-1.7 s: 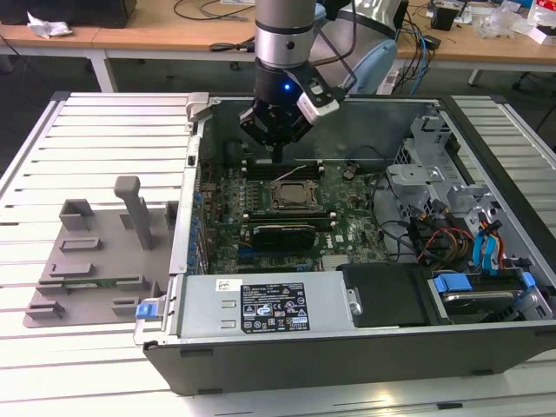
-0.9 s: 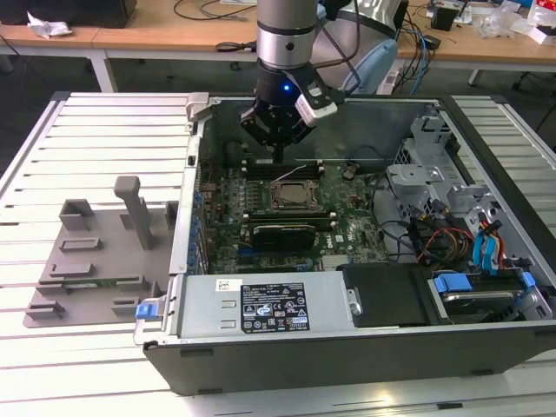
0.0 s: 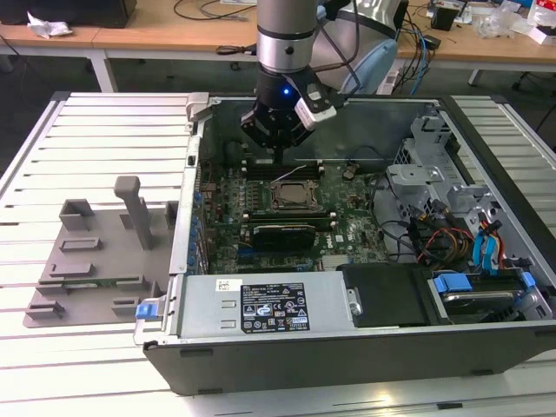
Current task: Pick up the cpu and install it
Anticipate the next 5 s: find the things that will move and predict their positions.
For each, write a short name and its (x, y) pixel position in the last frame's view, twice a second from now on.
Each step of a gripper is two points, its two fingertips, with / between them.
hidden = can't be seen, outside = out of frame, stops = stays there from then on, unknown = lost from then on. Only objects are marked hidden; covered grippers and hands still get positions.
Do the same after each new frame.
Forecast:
gripper: (277, 169)/(277, 169) (277, 171)/(277, 171) (277, 173)/(277, 173) (280, 174)/(280, 175) (285, 176)/(285, 176) (291, 179)/(291, 179) (296, 181)/(296, 181) (297, 183)/(297, 183) (300, 183)/(299, 183) stops

